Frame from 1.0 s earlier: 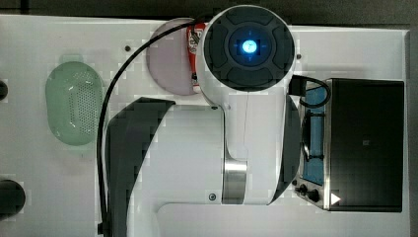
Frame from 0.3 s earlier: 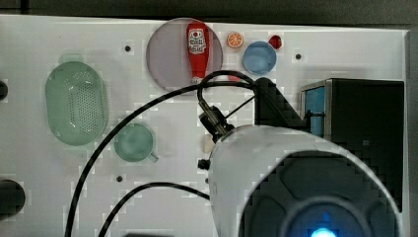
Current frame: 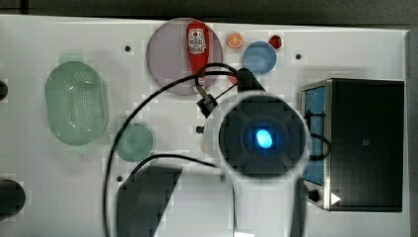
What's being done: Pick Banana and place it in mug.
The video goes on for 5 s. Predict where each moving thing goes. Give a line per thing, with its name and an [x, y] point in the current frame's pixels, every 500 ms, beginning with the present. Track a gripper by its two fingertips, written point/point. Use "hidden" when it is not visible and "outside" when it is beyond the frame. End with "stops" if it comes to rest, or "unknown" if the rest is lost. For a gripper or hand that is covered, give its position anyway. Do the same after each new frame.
peeled yellow banana: [214, 136] [214, 136] [214, 136] hidden hidden hidden [226, 136] hidden hidden [110, 144] hidden
gripper: [239, 150]/[212, 115] [233, 166]/[215, 141] [234, 153]/[217, 129] [227, 150]/[212, 129] [219, 148]/[212, 138] [221, 157]/[215, 148] [237, 140]/[228, 127] [210, 145]/[200, 131] [130, 161]/[119, 148] [107, 155]/[100, 143] [123, 159]/[118, 148]

